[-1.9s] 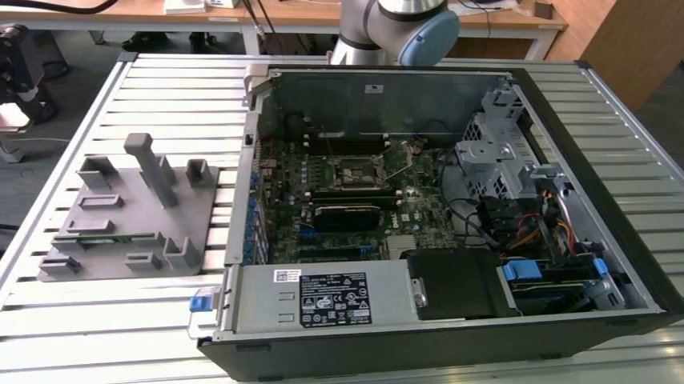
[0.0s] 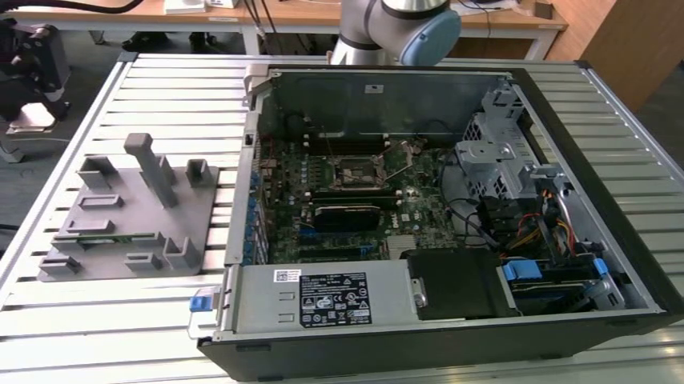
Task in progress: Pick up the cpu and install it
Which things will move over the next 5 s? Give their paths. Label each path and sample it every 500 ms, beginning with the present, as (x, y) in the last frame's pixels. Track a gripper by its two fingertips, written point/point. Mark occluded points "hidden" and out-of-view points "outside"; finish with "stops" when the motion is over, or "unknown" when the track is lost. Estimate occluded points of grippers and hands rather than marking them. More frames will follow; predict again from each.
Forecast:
square silver CPU: (33, 117) (42, 117) (50, 117) (60, 117) (71, 117) (81, 117) (92, 117) (103, 117) (112, 117) (124, 117) (136, 117)
gripper: (62, 123)/(21, 124) (70, 122)/(30, 124) (78, 122)/(38, 124) (87, 122)/(47, 124) (97, 122)/(57, 124) (107, 122)/(67, 123) (117, 122)/(77, 123) (127, 122)/(88, 123) (136, 122)/(97, 123) (148, 122)/(110, 123) (160, 122)/(122, 123)

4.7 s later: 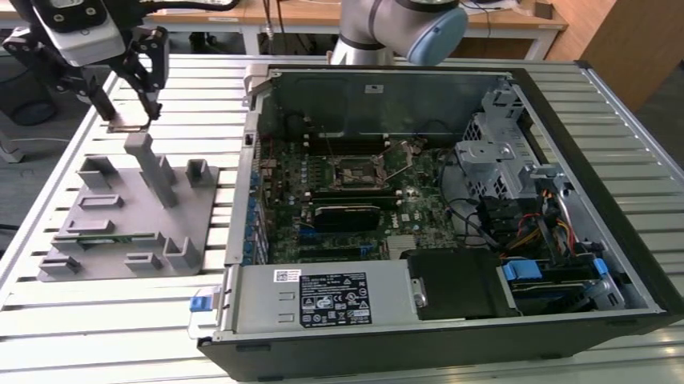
square silver CPU: (129, 117) (141, 117) (152, 117) (163, 117) (174, 117) (185, 117) (197, 117) (212, 117) (228, 117) (244, 117) (260, 117)
gripper: (153, 122)/(115, 123) (165, 122)/(126, 123) (176, 121)/(137, 123) (186, 121)/(148, 123) (197, 121)/(159, 123) (208, 121)/(170, 123) (219, 121)/(181, 123) (233, 121)/(196, 123) (249, 121)/(212, 122) (265, 121)/(228, 122) (280, 121)/(244, 122)

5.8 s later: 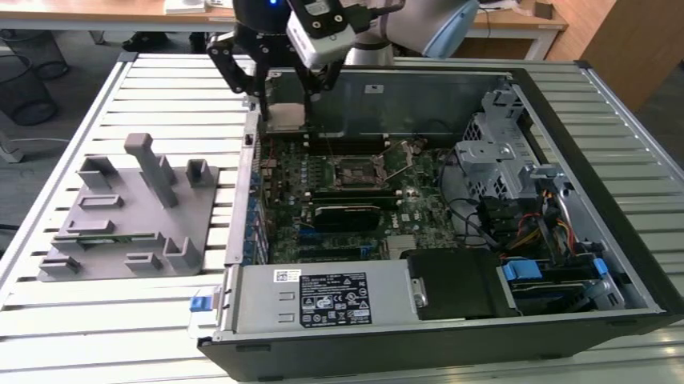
square silver CPU: (285, 117) (305, 117) (325, 117) (341, 117) (355, 117) (365, 117) (374, 117) (382, 117) (390, 117) (395, 117) (399, 117)
gripper: (305, 121)/(269, 122) (323, 121)/(288, 122) (341, 121)/(306, 122) (356, 121)/(322, 122) (369, 121)/(335, 122) (380, 120)/(347, 122) (390, 120)/(356, 122) (398, 120)/(365, 121) (403, 120)/(370, 121) (408, 120)/(374, 121) (413, 120)/(380, 121)

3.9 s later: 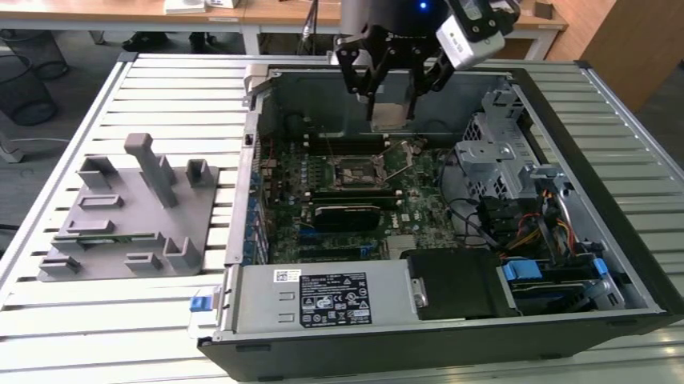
square silver CPU: (389, 117) (394, 117) (398, 117) (403, 117) (407, 117) (410, 117) (410, 117) (409, 117) (406, 118) stops
gripper: (403, 120)/(369, 121) (407, 120)/(373, 121) (412, 120)/(378, 121) (417, 120)/(383, 121) (421, 120)/(388, 121) (424, 120)/(391, 120) (425, 121)/(391, 120) (425, 123)/(391, 119) (423, 124)/(389, 119) stops

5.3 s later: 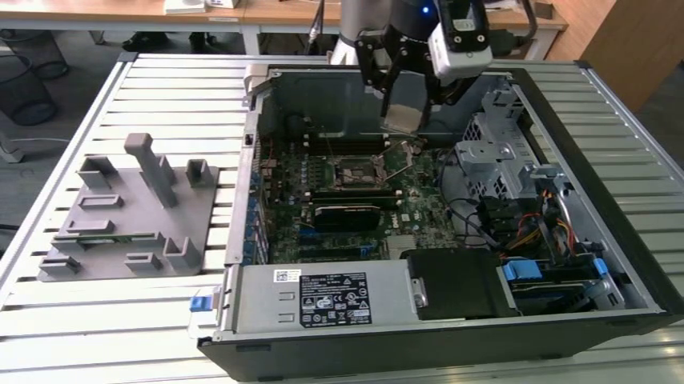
gripper: (419, 127)/(387, 119) (419, 129)/(387, 120) (419, 131)/(388, 120) (419, 133)/(389, 120) (418, 135)/(390, 120) (417, 137)/(391, 121) (416, 139)/(392, 121) (416, 140)/(393, 121) (415, 141)/(394, 121) stops

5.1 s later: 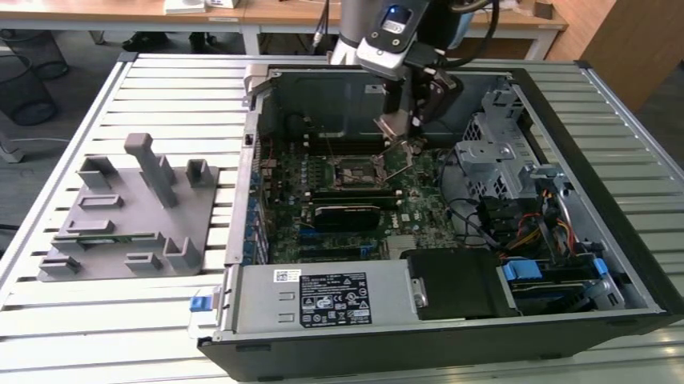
square silver CPU: (397, 125) (395, 125) (393, 126) (389, 126) (387, 126) (385, 127) (381, 127) (380, 129) stops
gripper: (410, 139)/(391, 120) (408, 141)/(391, 121) (406, 141)/(391, 121) (402, 141)/(388, 120) (399, 142)/(386, 122) (396, 144)/(385, 123) (392, 144)/(382, 123) (390, 146)/(382, 125) stops

